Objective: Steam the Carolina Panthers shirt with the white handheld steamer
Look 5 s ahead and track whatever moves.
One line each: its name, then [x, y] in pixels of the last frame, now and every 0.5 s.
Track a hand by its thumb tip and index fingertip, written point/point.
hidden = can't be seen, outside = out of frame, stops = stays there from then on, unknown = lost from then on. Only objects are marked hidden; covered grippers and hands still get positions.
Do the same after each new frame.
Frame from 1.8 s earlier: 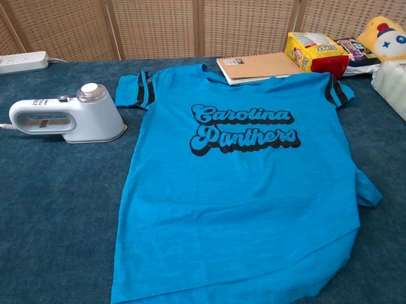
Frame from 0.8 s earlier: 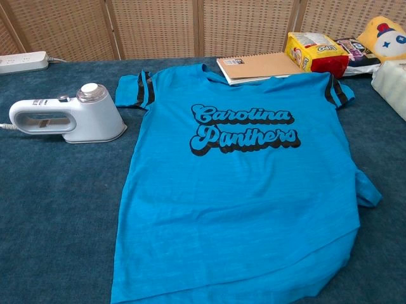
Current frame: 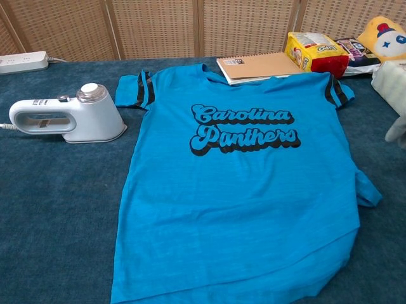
blue Carolina Panthers shirt: [238, 186] [238, 186] [238, 186] [240, 186] [241, 187] [242, 187] [243, 187] [244, 187] [247, 187] [250, 187] [252, 187]
left robot hand: outside outside outside outside outside outside [1, 123]/[7, 64] [17, 119]/[31, 59] [39, 120]/[54, 63] [57, 122]/[73, 70] [65, 117]/[75, 94]
right robot hand: [405, 190]/[388, 139] [380, 198]/[336, 149] [372, 208]/[331, 168] [377, 218]/[353, 193] [380, 222]/[372, 205] [382, 221]/[378, 206] [384, 220]/[381, 204] [387, 215]/[385, 200] [390, 210]/[388, 196] [394, 206]/[392, 192] [398, 203]/[398, 189]

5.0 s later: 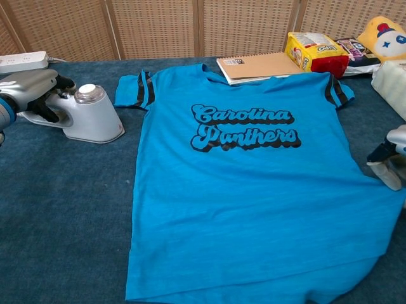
white handheld steamer: [77, 113] [83, 117] [84, 115] [88, 105] [115, 102] [160, 117] [198, 136] [214, 148] [183, 148] [211, 173] [214, 173]
left robot hand: [65, 117]/[75, 94] [73, 122]/[80, 103] [72, 117]/[82, 97] [73, 108]/[84, 86] [100, 104]/[111, 82] [144, 117]/[154, 96] [181, 133]/[193, 114] [195, 144]/[209, 123] [164, 145]/[180, 123] [190, 167]/[208, 145] [188, 165]/[206, 143]
right robot hand: [398, 203]/[398, 189] [400, 198]/[401, 183] [401, 197]/[402, 182] [401, 196]/[403, 180] [404, 194]/[405, 178] [405, 191]/[405, 176] [405, 191]/[405, 175] [405, 191]/[405, 176] [403, 191]/[405, 176] [405, 193]/[405, 177] [405, 193]/[405, 177]

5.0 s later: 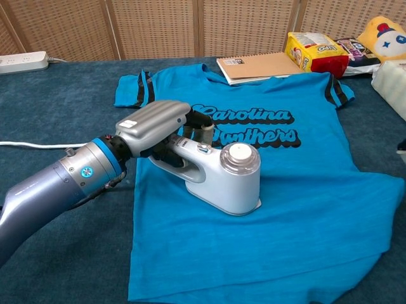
white handheld steamer: [214, 173] [199, 160] [192, 152] [211, 158] [191, 143] [180, 133] [195, 136] [208, 141] [206, 141] [207, 142] [214, 145]
left robot hand: [188, 165]/[206, 143] [175, 153]/[192, 132] [170, 145]/[187, 124] [189, 150]/[207, 129] [170, 133]/[186, 114] [159, 127]/[173, 108] [176, 132]/[191, 113] [192, 140]/[210, 121] [171, 135]/[186, 116] [176, 138]/[193, 117] [190, 142]/[209, 123]

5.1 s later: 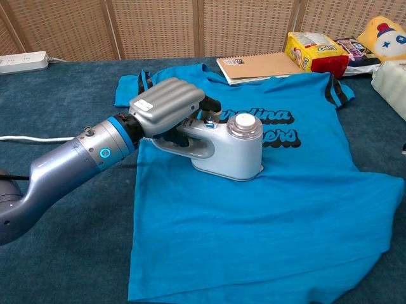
white handheld steamer: [216, 146] [201, 146] [187, 144] [178, 140] [163, 133] [133, 120] [105, 99] [81, 92] [76, 101] [72, 109] [71, 112]
left robot hand: [193, 143]/[213, 125] [170, 138]/[187, 119] [149, 128]/[165, 111] [142, 121]/[154, 104] [128, 113]/[141, 95] [101, 101]/[113, 83] [69, 85]/[79, 66] [44, 81]/[54, 60] [38, 92]/[47, 71] [33, 109]/[48, 82] [39, 120]/[50, 71]
right robot hand: [405, 193]/[405, 178] [405, 193]/[405, 178] [405, 193]/[405, 178] [405, 193]/[405, 179] [405, 193]/[405, 179] [405, 193]/[405, 179] [402, 192]/[405, 179] [398, 191]/[405, 179] [397, 192]/[405, 180] [394, 192]/[405, 180] [393, 192]/[405, 179]

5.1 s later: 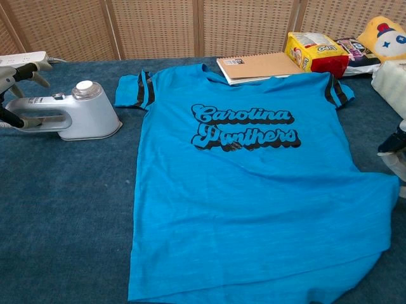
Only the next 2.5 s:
left robot hand: [41, 122]/[51, 68] [44, 121]/[56, 61] [39, 114]/[47, 46] [15, 111]/[18, 36] outside outside
right robot hand: [393, 191]/[405, 179] [397, 195]/[405, 181] [405, 205]/[401, 177] [405, 203]/[398, 154] outside outside

